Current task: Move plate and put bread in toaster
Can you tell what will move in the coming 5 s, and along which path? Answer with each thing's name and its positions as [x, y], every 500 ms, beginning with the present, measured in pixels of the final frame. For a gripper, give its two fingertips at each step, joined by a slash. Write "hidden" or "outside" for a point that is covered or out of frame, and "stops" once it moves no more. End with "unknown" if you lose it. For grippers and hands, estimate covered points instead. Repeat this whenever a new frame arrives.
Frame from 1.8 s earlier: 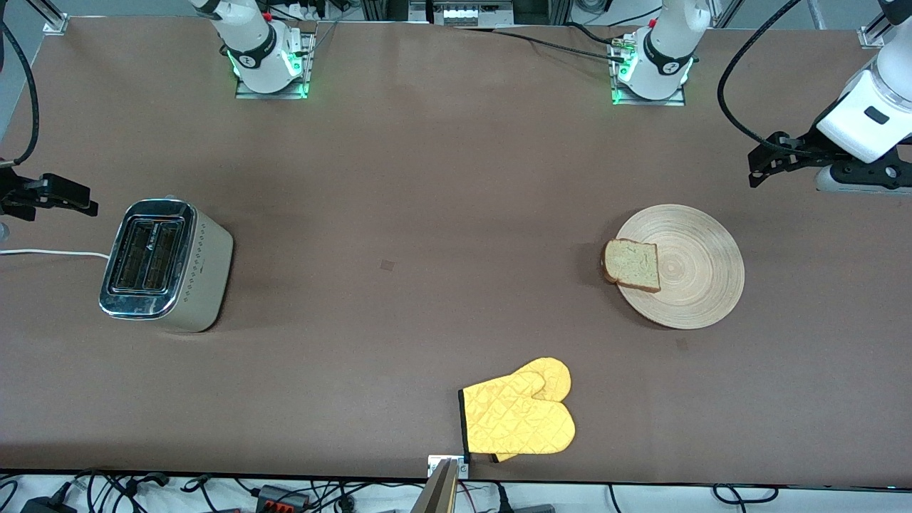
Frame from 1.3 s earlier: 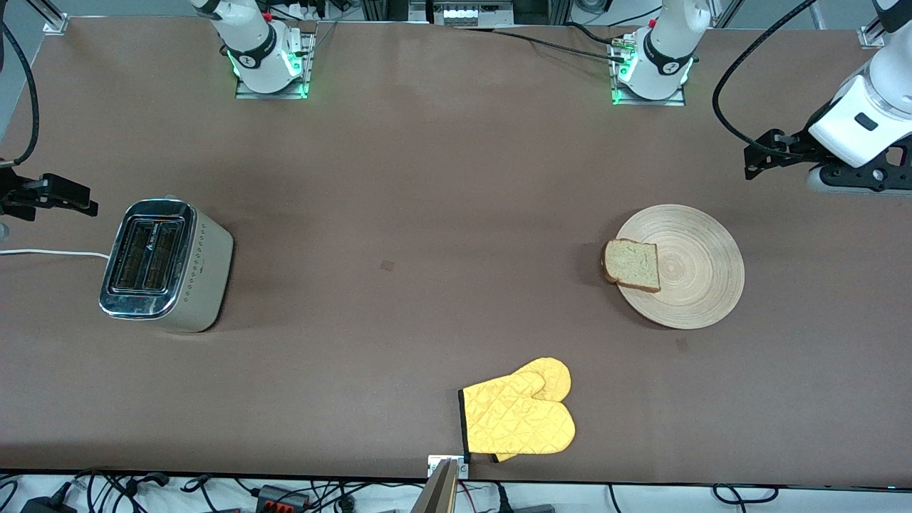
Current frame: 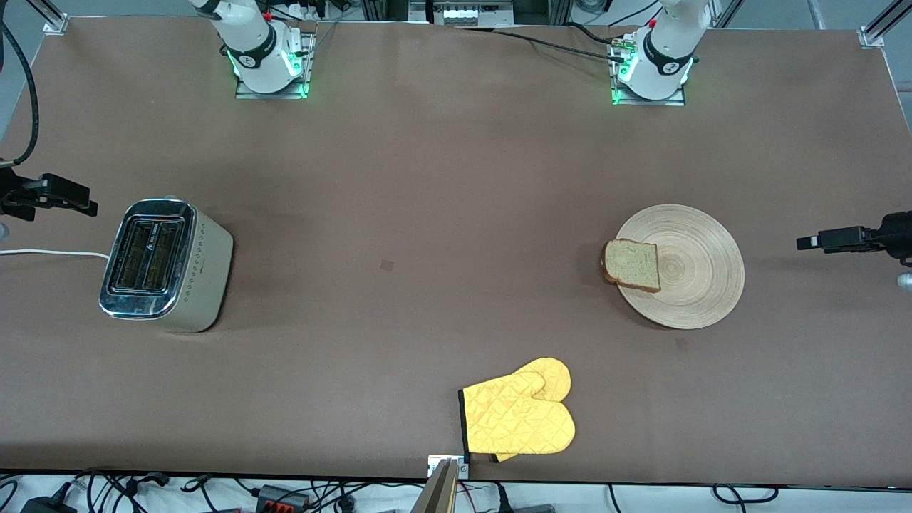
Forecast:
round wooden plate: [680, 265] [680, 265] [680, 265] [680, 266] [674, 266] [613, 261] [520, 263] [435, 262] [396, 255] stops
slice of bread: [631, 265] [631, 265] [631, 265] [631, 265] [625, 263] [565, 249] [474, 252] [390, 257] [353, 253] stops
robot's left gripper: [798, 245]/[822, 249] [764, 250]/[774, 256] [741, 253]/[744, 257] [723, 259]/[723, 260] [724, 261]/[724, 262] [664, 262]/[664, 264] [572, 273]/[574, 274] [475, 261]/[477, 262] [444, 248]/[448, 249] [463, 255]/[478, 264] [557, 249]/[576, 273]
robot's right gripper: [36, 215]/[93, 211] [36, 215]/[93, 211] [36, 215]/[93, 211] [36, 215]/[93, 211] [36, 215]/[93, 211] [36, 215]/[93, 211] [37, 215]/[94, 211] [40, 216]/[96, 211] [44, 217]/[100, 211] [52, 220]/[108, 214] [54, 220]/[109, 214]

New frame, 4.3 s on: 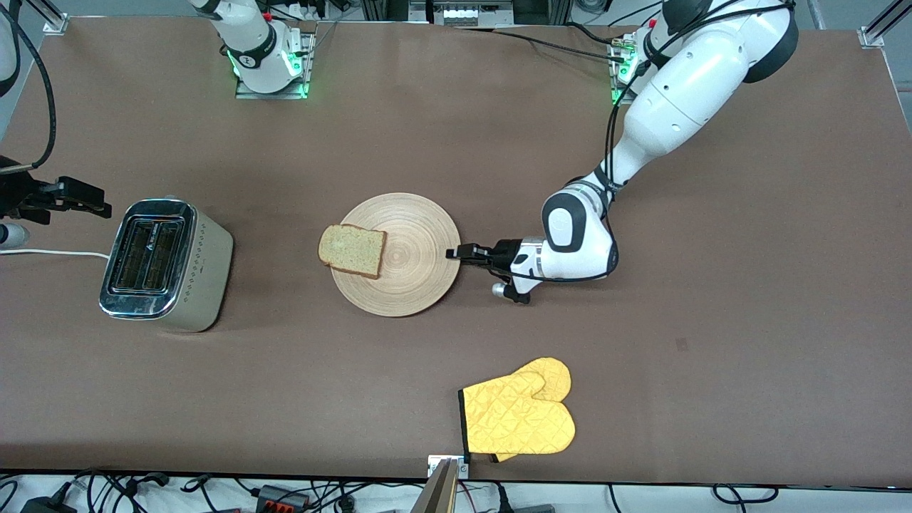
robot's left gripper: [446, 254]/[455, 258] [514, 254]/[530, 271] [593, 247]/[616, 274] [663, 246]/[706, 267] [776, 221]/[836, 225] [772, 182]/[833, 184] [766, 160]/[827, 163] stops
robot's right gripper: [51, 219]/[107, 213] [53, 220]/[108, 214] [56, 221]/[111, 215] [71, 226]/[126, 219] [179, 237]/[222, 233] [247, 256]/[281, 257] [273, 241]/[305, 243] [293, 231]/[321, 232] [304, 238]/[330, 239] [313, 243]/[337, 244] [319, 244]/[336, 245]

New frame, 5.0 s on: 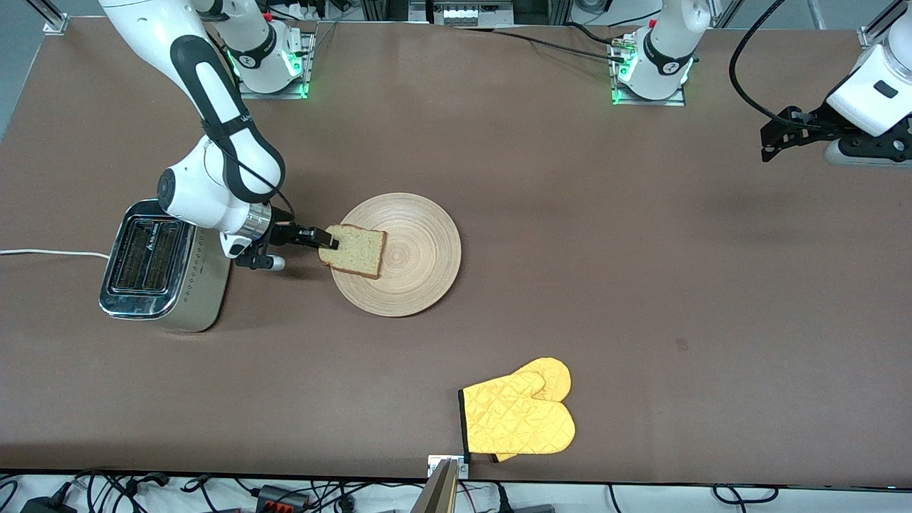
slice of bread: [353, 251] [353, 251] [352, 252] [348, 263] [314, 263] [241, 252] [160, 240] [121, 240] [125, 249] [143, 258] [152, 261]
robot's right gripper: [319, 244]/[336, 245] [324, 245]/[334, 245] [328, 248]/[331, 248] [326, 257]/[329, 257] [296, 264]/[299, 264] [199, 238]/[203, 237] [106, 228]/[112, 228] [90, 237]/[95, 237] [97, 248]/[102, 248] [126, 253]/[131, 253] [136, 257]/[141, 256]

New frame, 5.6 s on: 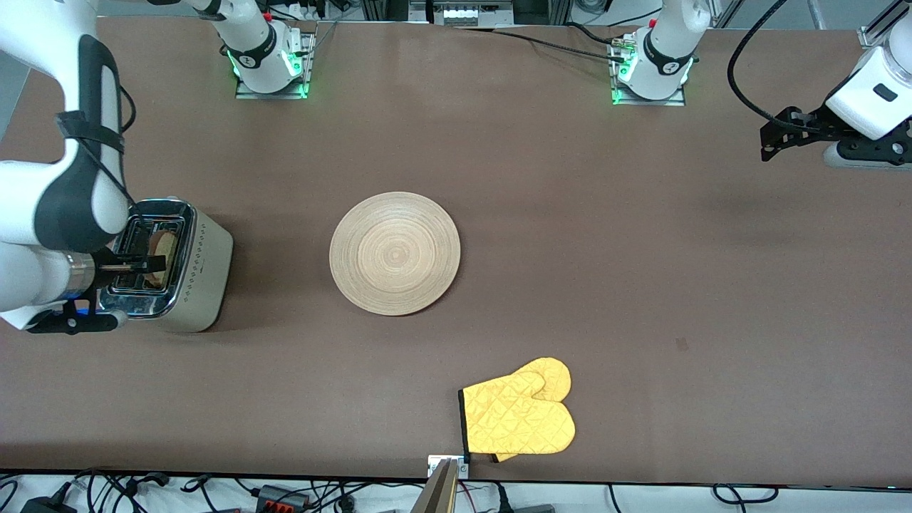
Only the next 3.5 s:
robot's right gripper: [120, 261]/[161, 261] [79, 254]/[132, 252] [86, 259]/[138, 257] [67, 250]/[121, 248] [38, 228]/[95, 228] [52, 192]/[107, 191] [64, 201]/[118, 199] [63, 201]/[117, 199]

